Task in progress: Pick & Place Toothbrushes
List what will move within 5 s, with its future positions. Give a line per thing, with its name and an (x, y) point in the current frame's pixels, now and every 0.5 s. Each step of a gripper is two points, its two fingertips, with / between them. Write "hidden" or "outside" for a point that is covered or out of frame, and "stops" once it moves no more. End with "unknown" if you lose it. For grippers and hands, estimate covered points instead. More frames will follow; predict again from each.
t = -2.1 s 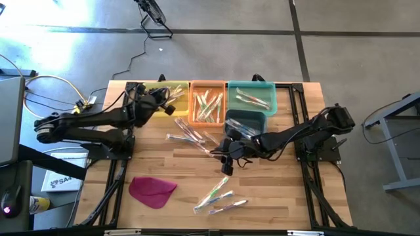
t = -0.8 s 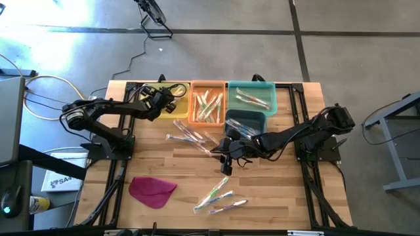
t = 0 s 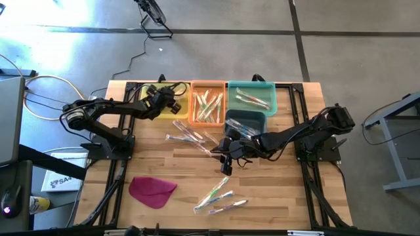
robot's left gripper: (167, 91)/(172, 95) (176, 93)/(181, 97) (182, 98)/(183, 99) (187, 107)/(187, 107) (187, 118)/(187, 119) (184, 133)/(184, 133) (180, 142)/(180, 143) (180, 141)/(180, 141) (177, 132)/(177, 132) (171, 136)/(171, 136) (172, 135)/(172, 135)
robot's right gripper: (212, 156)/(214, 150) (212, 156)/(214, 150) (212, 156)/(214, 150) (212, 156)/(214, 150) (212, 156)/(214, 150) (212, 156)/(214, 150) (212, 152)/(214, 146) (209, 147)/(211, 141) (209, 146)/(211, 140) (212, 143)/(215, 139) (218, 139)/(219, 139)

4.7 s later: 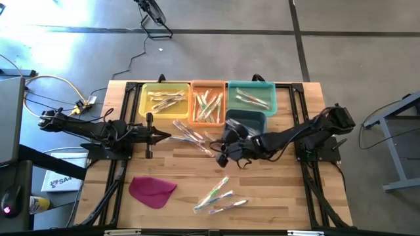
robot's right gripper: (216, 142)/(217, 141) (223, 138)/(223, 138) (222, 142)/(222, 142) (222, 146)/(222, 146) (222, 149)/(223, 148) (228, 149)/(233, 146) (223, 150)/(228, 147) (224, 152)/(228, 149) (225, 152)/(229, 149) (225, 153)/(227, 152) (227, 155)/(227, 154)

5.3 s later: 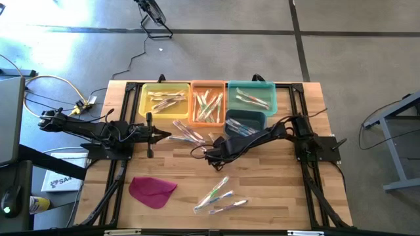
wrapped red and white toothbrush: (220, 146) (217, 142) (220, 134) (225, 123) (235, 109) (241, 101) (246, 97) (249, 96) (249, 99) stops
robot's right gripper: (228, 155)/(228, 154) (226, 151)/(226, 151) (225, 143)/(226, 143) (234, 129)/(235, 128) (247, 116)/(247, 116) (251, 108)/(252, 107) (256, 101)/(256, 100) (259, 99)/(259, 99) (260, 105)/(260, 105) stops

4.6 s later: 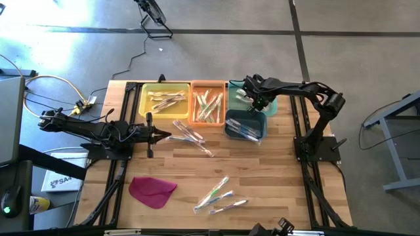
robot's right gripper: (260, 106)/(261, 105) (257, 104)/(260, 101) (252, 104)/(255, 101) (240, 102)/(243, 100) (203, 116)/(205, 113) (192, 138)/(194, 133) (200, 150)/(201, 146) (206, 159)/(208, 154) (213, 174)/(214, 169) (228, 187)/(230, 183) (231, 203)/(234, 198)

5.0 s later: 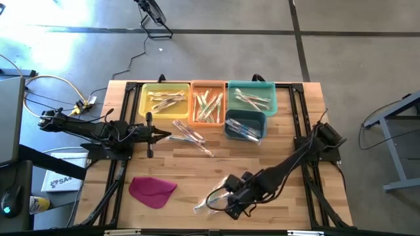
wrapped purple toothbrush: (228, 207) (228, 207) (228, 207) (229, 206) (230, 204) (230, 202) (226, 196) (222, 190) (214, 179) (203, 163) (191, 148)
wrapped green toothbrush: (213, 193) (213, 193) (213, 193) (212, 191) (212, 188) (211, 185) (212, 177) (213, 169) (214, 165) stops
wrapped blue toothbrush: (215, 200) (215, 200) (215, 200) (214, 197) (213, 194) (212, 190) (210, 185) (208, 179) stops
robot's left gripper: (172, 134)/(172, 134) (172, 134)/(172, 134) (172, 134)/(172, 134) (172, 134)/(172, 134) (172, 134)/(172, 134) (172, 134)/(172, 134) (172, 134)/(172, 134) (171, 126)/(171, 126) (170, 125)/(170, 125) (167, 123)/(167, 123) (166, 123)/(166, 123)
robot's right gripper: (231, 202)/(234, 197) (235, 210)/(237, 205) (240, 204)/(241, 199) (240, 203)/(241, 198) (240, 204)/(241, 199) (240, 202)/(240, 201) (241, 204)/(241, 203) (236, 203)/(236, 203) (226, 179)/(226, 178) (213, 160)/(213, 160) (202, 150)/(202, 149)

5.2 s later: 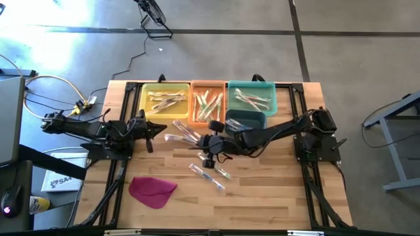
wrapped purple toothbrush: (186, 140) (184, 135) (182, 131) (182, 131) (181, 131) (180, 132) (180, 137) stops
robot's left gripper: (167, 126)/(167, 126) (168, 128)/(168, 128) (167, 124)/(168, 129) (170, 128)/(170, 136) (177, 129)/(177, 136) (177, 129)/(178, 136) (177, 131)/(177, 139) (177, 133)/(177, 139) (177, 136)/(177, 136) (177, 136)/(177, 136) (177, 132)/(177, 132)
robot's right gripper: (198, 144)/(198, 143) (193, 134)/(194, 134) (193, 135)/(193, 134) (193, 136)/(193, 135) (192, 137)/(193, 136) (192, 137)/(192, 137) (192, 141)/(192, 141) (192, 141)/(192, 141) (192, 142)/(192, 141) (191, 144)/(192, 142) (205, 140)/(206, 138)

